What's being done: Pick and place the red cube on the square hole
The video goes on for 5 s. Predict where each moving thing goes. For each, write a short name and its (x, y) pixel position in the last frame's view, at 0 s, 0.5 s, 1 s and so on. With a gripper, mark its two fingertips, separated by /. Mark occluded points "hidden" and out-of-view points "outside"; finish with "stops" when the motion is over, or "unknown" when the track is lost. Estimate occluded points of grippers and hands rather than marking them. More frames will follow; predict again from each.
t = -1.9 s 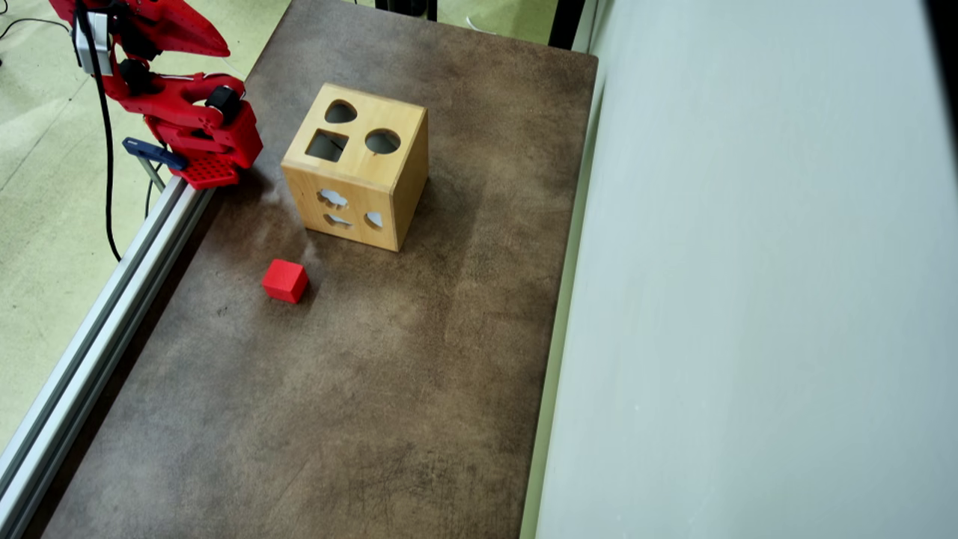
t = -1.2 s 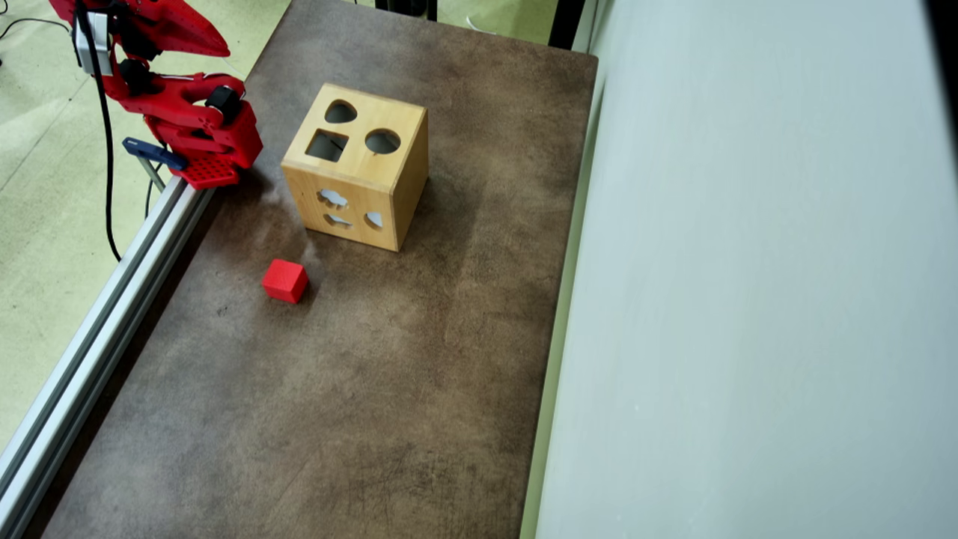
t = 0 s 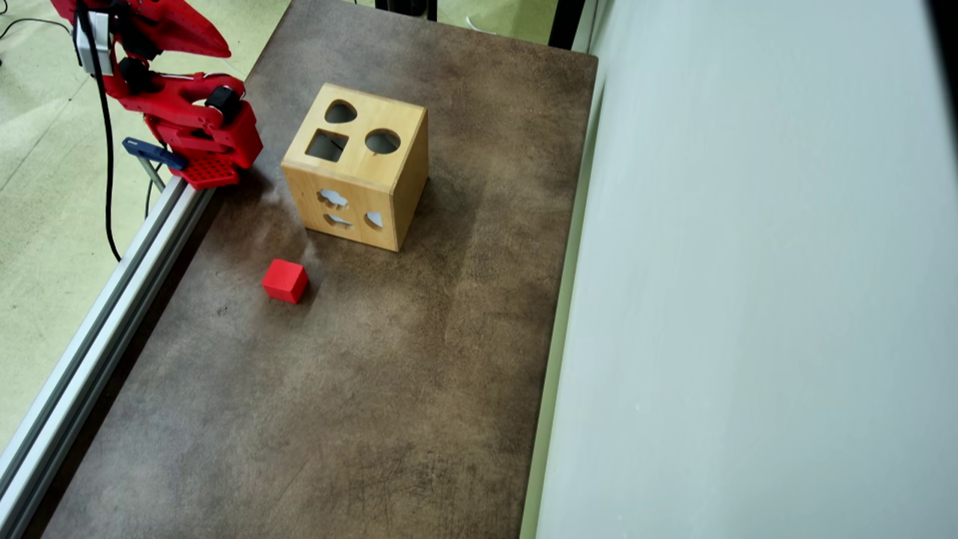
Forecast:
gripper: (235, 57)/(235, 57) (260, 77)/(260, 77) (247, 144)/(247, 144) (211, 198)/(211, 198) (240, 223)/(240, 223) (250, 219)/(250, 219) (264, 214)/(264, 214) (264, 214)/(265, 214) (264, 212)/(310, 224) (260, 209)/(307, 226) (266, 230)/(311, 248)

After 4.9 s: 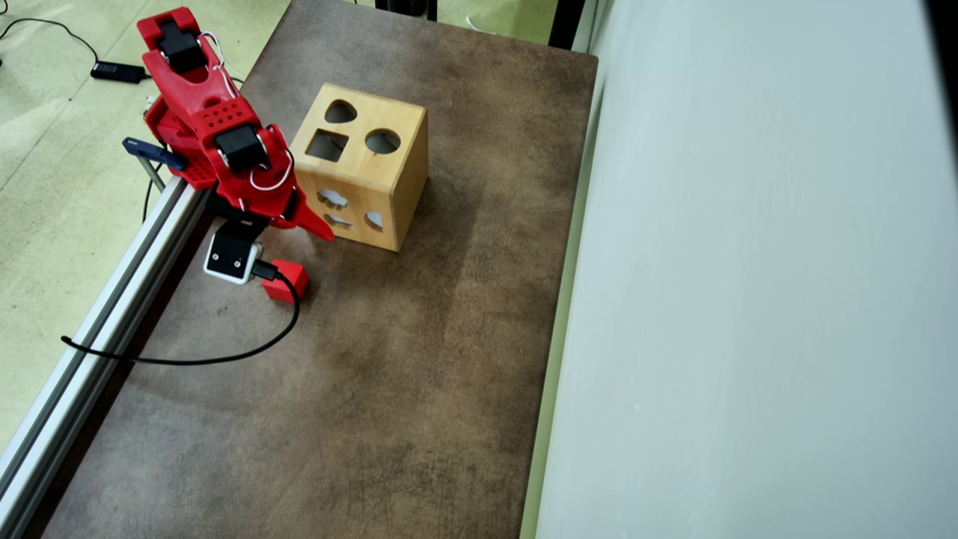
red cube: (286, 281) (286, 281) (286, 281) (286, 281) (286, 281) (286, 281) (286, 281) (283, 281) (269, 280) (261, 279) (259, 279)
gripper: (267, 226)/(313, 243) (263, 233)/(309, 250) (253, 243)/(301, 256) (255, 263)/(301, 275) (259, 270)/(304, 282) (261, 276)/(306, 288) (262, 277)/(296, 286) (261, 277)/(289, 284) (261, 278)/(263, 278) (261, 279)/(272, 282) (247, 256)/(286, 268)

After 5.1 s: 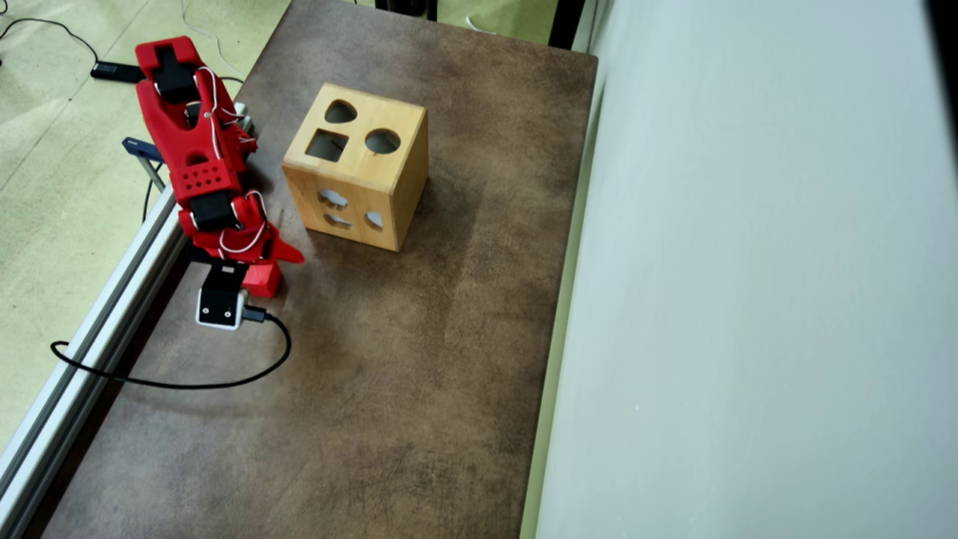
red cube: (259, 279) (259, 279) (259, 279) (259, 279) (259, 279) (259, 279) (259, 279) (260, 277) (245, 253) (239, 204) (284, 156)
gripper: (245, 256)/(286, 266) (230, 265)/(272, 270) (230, 269)/(276, 275) (219, 271)/(267, 280) (227, 274)/(273, 282) (232, 283)/(265, 288) (240, 281)/(267, 287) (240, 281)/(261, 286) (224, 256)/(246, 262) (197, 212)/(218, 219) (250, 169)/(269, 169)

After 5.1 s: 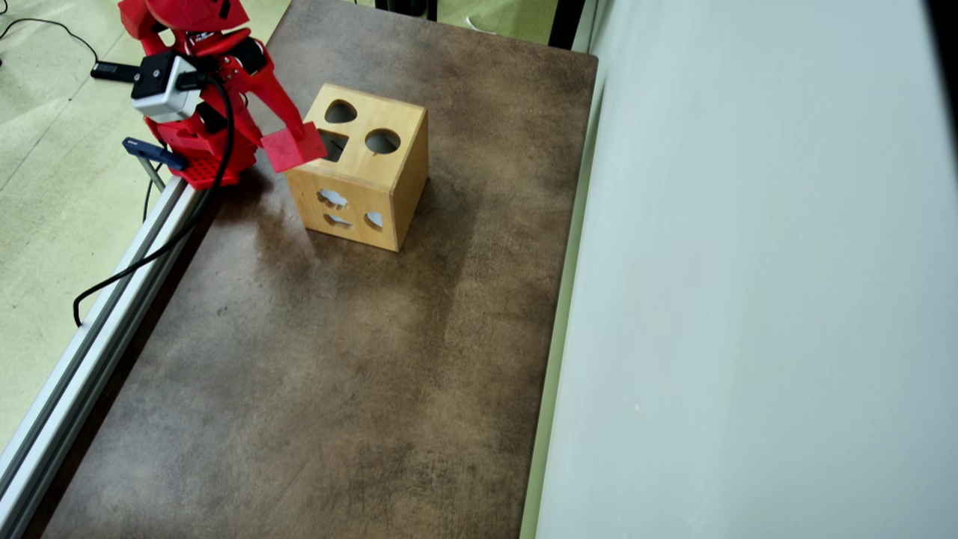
red cube: (293, 147) (317, 129) (316, 128) (317, 130) (322, 132) (325, 134) (328, 139) (329, 142) hidden hidden hidden
gripper: (266, 150)/(285, 147) (297, 135)/(319, 132) (290, 132)/(310, 133) (296, 125)/(316, 127) (294, 127)/(314, 130) (299, 127)/(319, 129) (299, 127)/(322, 129) (297, 126)/(332, 130) (299, 130)/(335, 136) (323, 145)/(359, 151) (318, 121)/(349, 117)

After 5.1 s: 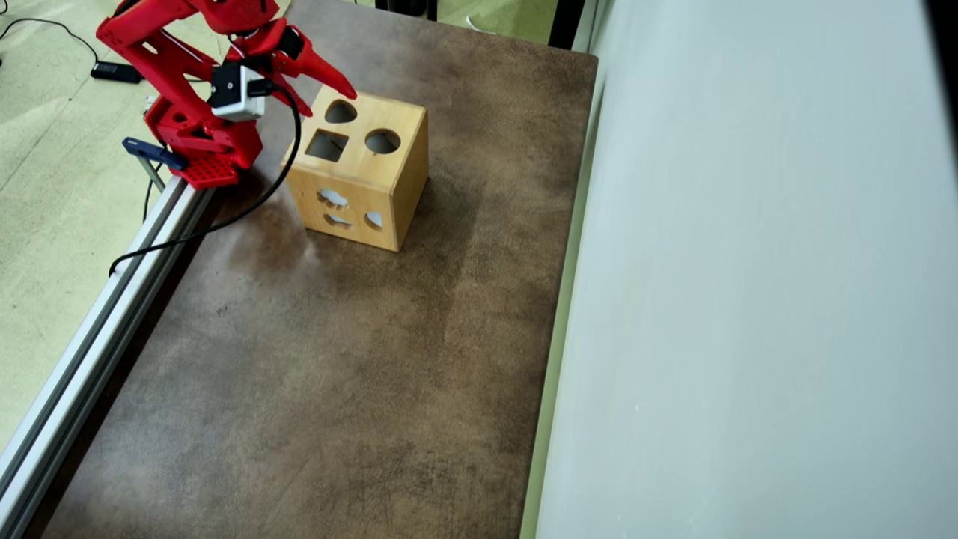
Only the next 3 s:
gripper: (315, 116)/(345, 109) (298, 85)/(321, 67) (263, 42)/(276, 13) outside outside outside (189, 3)/(189, 2)

